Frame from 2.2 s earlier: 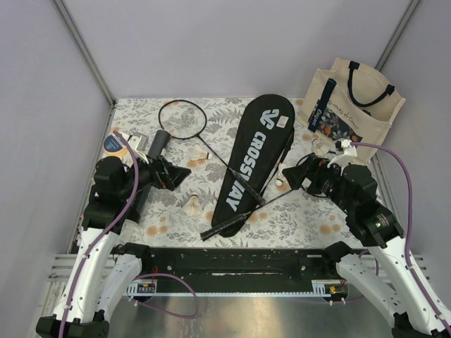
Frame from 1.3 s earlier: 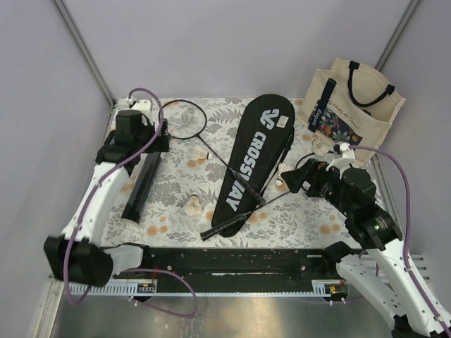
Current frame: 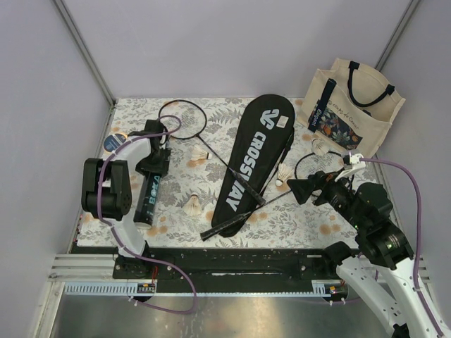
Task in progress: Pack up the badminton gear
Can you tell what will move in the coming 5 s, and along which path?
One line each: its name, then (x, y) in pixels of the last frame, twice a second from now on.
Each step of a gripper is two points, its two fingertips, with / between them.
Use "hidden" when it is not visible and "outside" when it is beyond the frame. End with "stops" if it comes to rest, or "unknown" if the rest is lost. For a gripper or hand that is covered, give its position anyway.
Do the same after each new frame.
black BOKA shuttlecock tube: (151, 180) (161, 156) (171, 153) (173, 162) (175, 172) (174, 174) (174, 175) (172, 175) (170, 174) (170, 176) (171, 180)
translucent round tube lid: (142, 225) (167, 212) (214, 193) (220, 190) (225, 187) (225, 186) (240, 183) (260, 188) (279, 206) (288, 215) (291, 213)
robot's left gripper: (145, 174)/(161, 176) (153, 153)/(170, 150) (169, 156)/(175, 142) (171, 168)/(168, 152) (173, 176)/(169, 160) (173, 177)/(169, 161) (181, 184)/(177, 167) (170, 181)/(166, 165) (167, 181)/(164, 164) (167, 178)/(165, 161) (173, 187)/(172, 170)
robot's right gripper: (288, 180)/(308, 175) (286, 181)/(304, 177) (268, 181)/(280, 175) (248, 186)/(253, 181) (230, 186)/(235, 181) (229, 177)/(229, 177) (241, 182)/(241, 182) (266, 179)/(266, 179) (292, 212)/(292, 212) (293, 213)/(300, 216) (284, 167)/(298, 167)

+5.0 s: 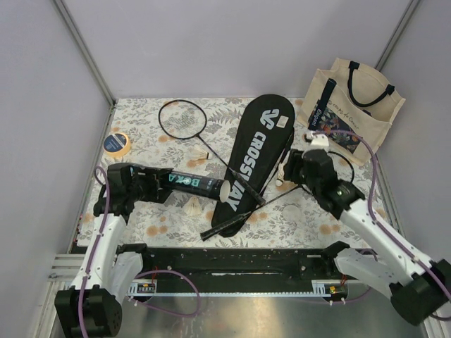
black BOKA shuttlecock tube: (171, 180) (176, 186) (177, 188) (177, 190) (177, 191) (175, 189) (173, 185) (172, 183) (170, 183) stops
white feather shuttlecock: (283, 174) (283, 174) (282, 176) (282, 179) (282, 182) (277, 175) (261, 172) (242, 179) (227, 184) hidden (217, 181)
robot's left gripper: (173, 187)/(172, 170) (175, 192)/(174, 175) (175, 194)/(174, 176) (175, 195)/(175, 178) (176, 198)/(175, 181) (176, 197)/(174, 179) (174, 192)/(169, 175) (170, 192)/(166, 174) stops
robot's right gripper: (284, 167)/(298, 168) (277, 156)/(291, 156) (277, 165)/(288, 166) (283, 169)/(285, 169) (281, 177)/(283, 178) (284, 169)/(284, 169) (265, 174)/(265, 174) (247, 182)/(247, 182) (224, 186)/(224, 186) (209, 185)/(209, 185) (210, 186)/(217, 181)

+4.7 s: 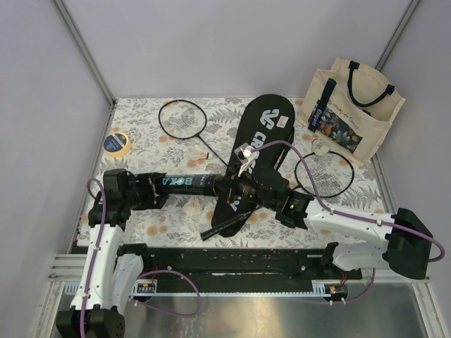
black BOKA shuttlecock tube: (168, 184) (168, 182) (166, 178) (165, 179) (167, 181) (166, 184) (164, 182) (156, 177) (134, 169) stops
white feather shuttlecock: hidden (217, 181) (216, 177) (216, 175) (218, 182) (216, 186) (215, 180) (209, 166) hidden hidden hidden
robot's left gripper: (169, 193)/(166, 175) (167, 191)/(162, 173) (165, 186)/(160, 169) (165, 187)/(159, 169) (168, 189)/(163, 171) (170, 192)/(166, 173) (167, 191)/(163, 173) (153, 185)/(145, 168) (133, 176)/(123, 159) (135, 180)/(125, 163) (138, 183)/(129, 166)
robot's right gripper: (207, 185)/(208, 184) (220, 185)/(230, 177) (223, 186)/(231, 181) (215, 188)/(227, 181) (231, 187)/(246, 178) (220, 185)/(232, 178) (212, 182)/(227, 174) (220, 183)/(235, 174) (197, 209)/(210, 199) (191, 209)/(203, 199) (198, 202)/(199, 201)

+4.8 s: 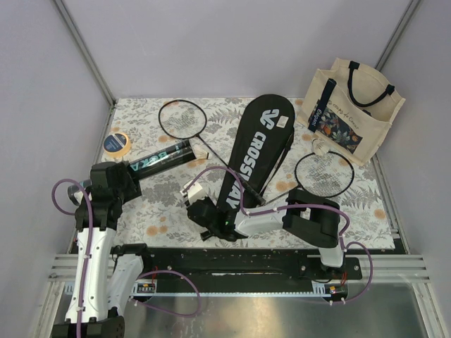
black BOKA shuttlecock tube: (132, 170) (135, 175) (146, 177) (163, 175) (171, 175) (173, 175) (173, 175) (172, 176) (171, 176) (164, 174) (159, 176)
white feather shuttlecock: hidden hidden (214, 189) (243, 182) (234, 199) (226, 199) (221, 195) (221, 191) (221, 186) (220, 180) hidden
robot's left gripper: (136, 181)/(126, 164) (139, 184)/(130, 167) (148, 186)/(141, 169) (161, 184)/(157, 166) (168, 182)/(167, 164) (171, 181)/(171, 163) (172, 180)/(171, 163) (171, 181)/(170, 163) (170, 182)/(167, 164) (162, 179)/(158, 162) (157, 182)/(157, 165)
robot's right gripper: (197, 205)/(202, 201) (198, 201)/(198, 201) (220, 189)/(220, 189) (255, 179)/(255, 179) (242, 197)/(242, 197) (230, 194)/(230, 194) (223, 188)/(223, 188) (219, 184)/(219, 184) (226, 185)/(233, 181) (242, 180)/(253, 176) (290, 155)/(303, 159)

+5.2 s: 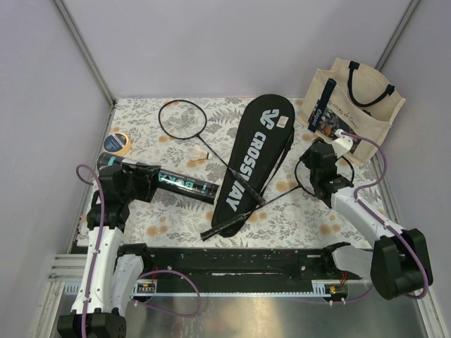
white feather shuttlecock: hidden (320, 146) (320, 146) (320, 146) (319, 146) (316, 144) (301, 156) (276, 179) (249, 185) (229, 183) (217, 182)
robot's left gripper: (157, 184)/(158, 167) (154, 183)/(158, 167) (159, 183)/(163, 167) (161, 182)/(164, 166) (161, 183)/(164, 167) (162, 183)/(162, 166) (167, 188)/(165, 171) (163, 189)/(159, 171) (161, 194)/(158, 176) stops
robot's right gripper: (309, 150)/(319, 157) (323, 147)/(330, 156) (319, 137)/(325, 145) (323, 136)/(327, 142) (322, 139)/(322, 139) (321, 139)/(321, 139) (312, 157)/(312, 157) (283, 179)/(283, 179) (255, 186)/(255, 186) (232, 182)/(232, 182) (212, 182)/(212, 182)

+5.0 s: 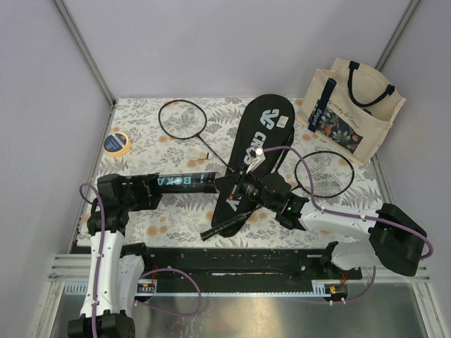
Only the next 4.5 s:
black BOKA shuttlecock tube: (161, 184) (160, 183) (160, 182) (160, 182) (158, 182) (157, 182) (155, 176) (154, 169) (161, 171) (162, 170)
white feather shuttlecock: (216, 182) (214, 181) (214, 179) (214, 178) hidden (210, 178) (209, 171) (209, 168) (213, 174) (214, 174)
robot's left gripper: (162, 192)/(158, 175) (159, 191)/(155, 173) (159, 190)/(154, 173) (160, 189)/(154, 172) (159, 189)/(153, 172) (158, 189)/(152, 172) (156, 185)/(149, 168) (154, 174)/(146, 157) (160, 177)/(154, 159) (161, 176)/(154, 158)
robot's right gripper: (211, 181)/(211, 181) (206, 180)/(206, 180) (219, 175)/(225, 173) (217, 179)/(220, 178) (199, 176)/(201, 175) (205, 173)/(209, 173) (231, 159)/(236, 159) (217, 141)/(227, 143) (198, 136)/(211, 140) (190, 141)/(202, 145)

